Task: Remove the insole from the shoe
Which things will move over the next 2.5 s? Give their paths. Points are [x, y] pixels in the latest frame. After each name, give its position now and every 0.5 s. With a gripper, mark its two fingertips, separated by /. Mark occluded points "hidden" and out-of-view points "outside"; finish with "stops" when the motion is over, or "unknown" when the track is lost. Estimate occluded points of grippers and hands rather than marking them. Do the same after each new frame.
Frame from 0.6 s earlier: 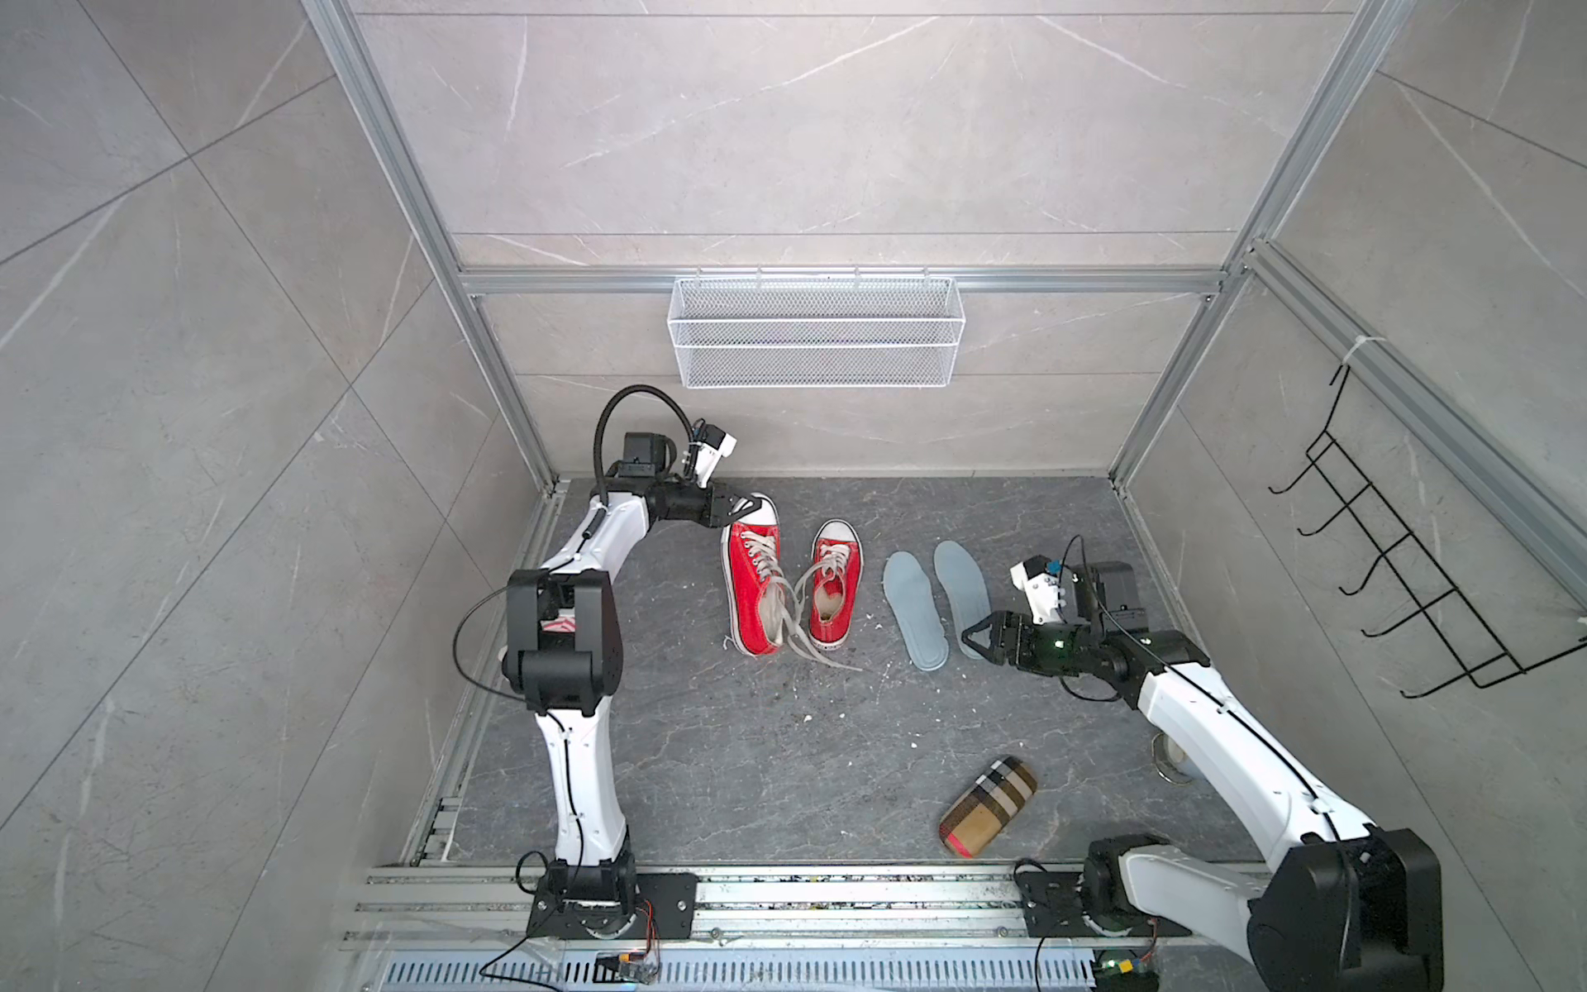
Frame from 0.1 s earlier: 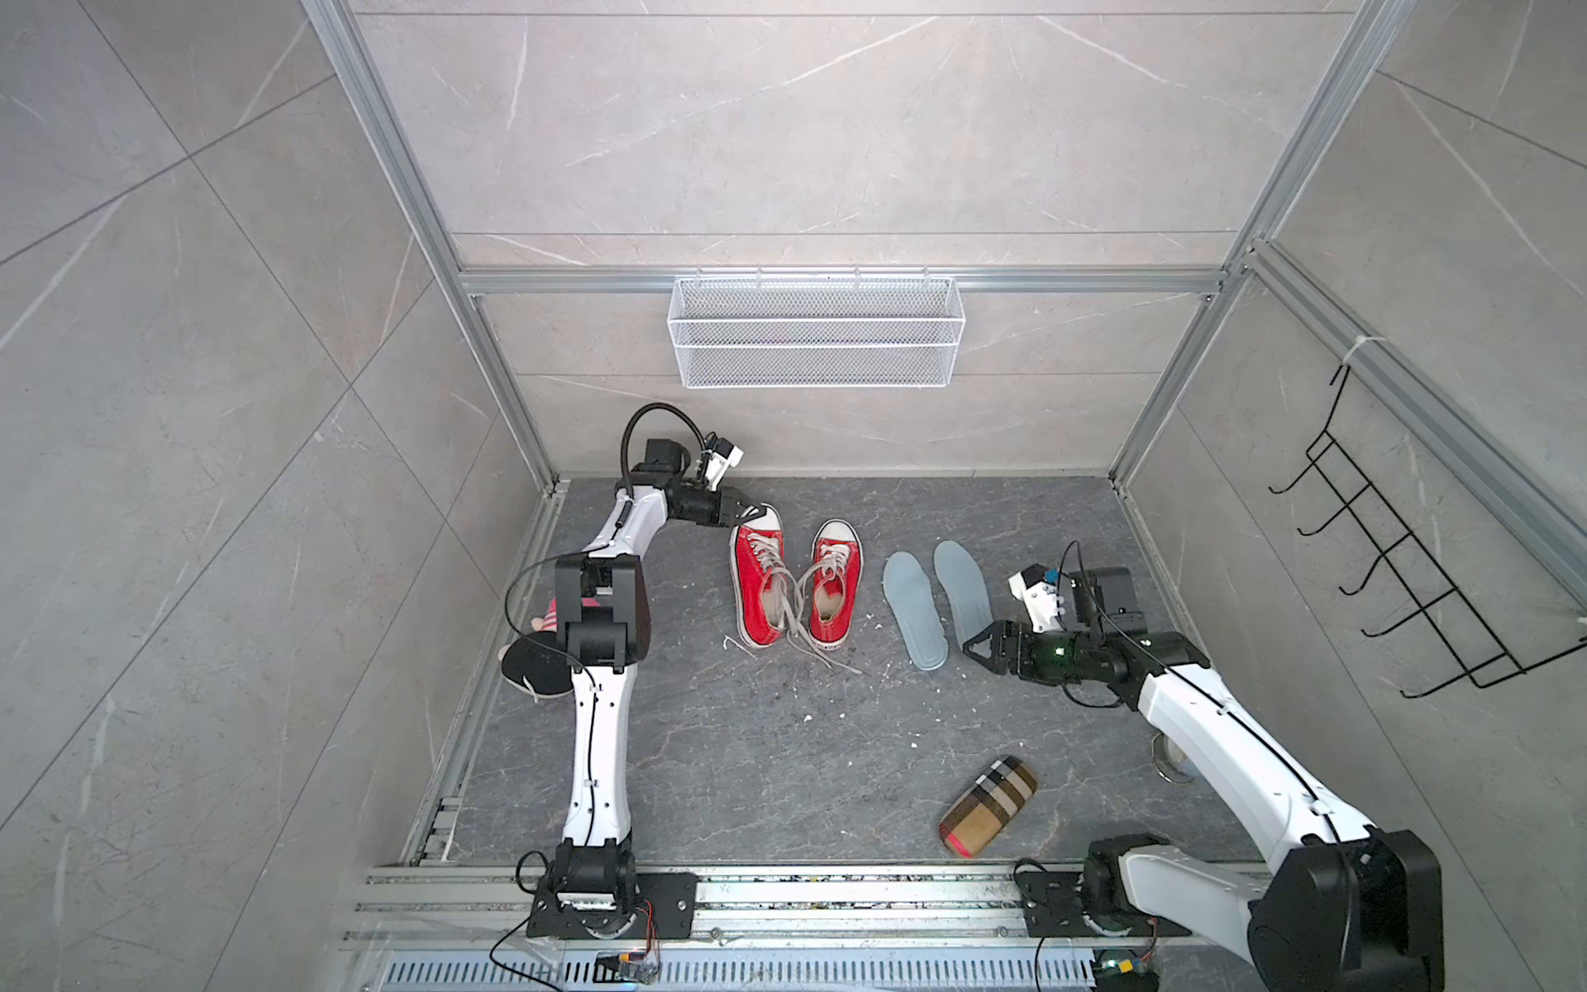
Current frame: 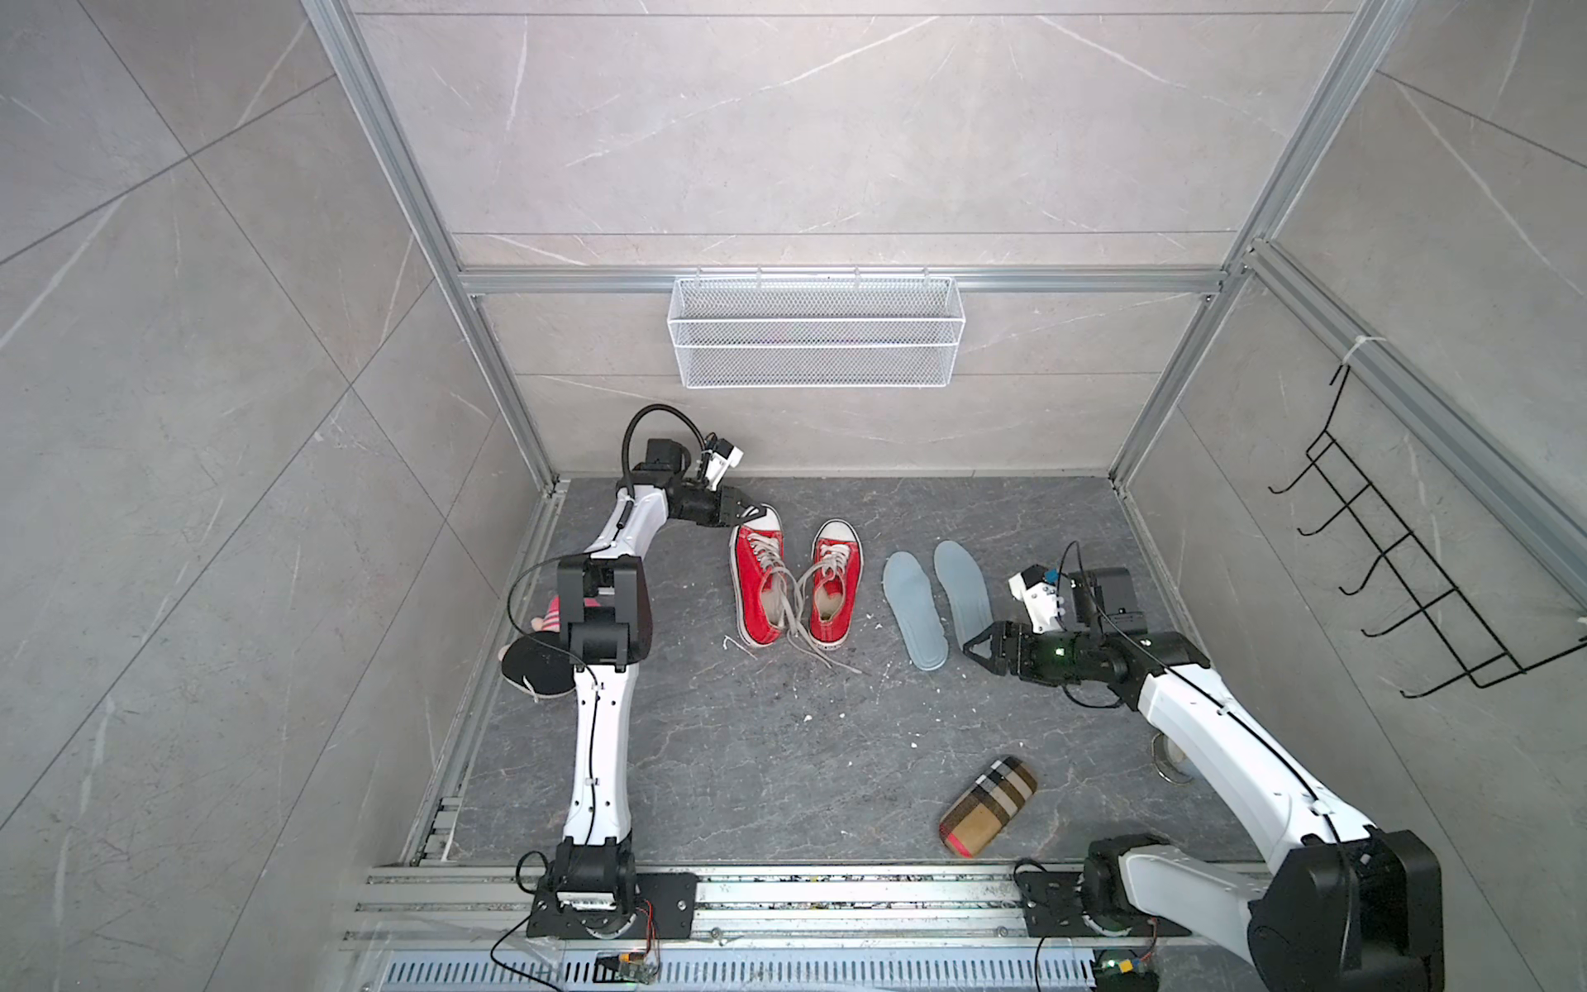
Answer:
robot's left gripper: [761, 512]/[768, 511] [737, 516]/[768, 513] [647, 498]/[707, 504] [576, 629]/[644, 614] [600, 641]/[662, 635] [608, 616]/[668, 614]
robot's right gripper: [964, 650]/[996, 658] [978, 647]/[1015, 654] [1027, 633]/[1092, 644] [1017, 629]/[1079, 636] [996, 614]/[1055, 614] [996, 612]/[1054, 612]

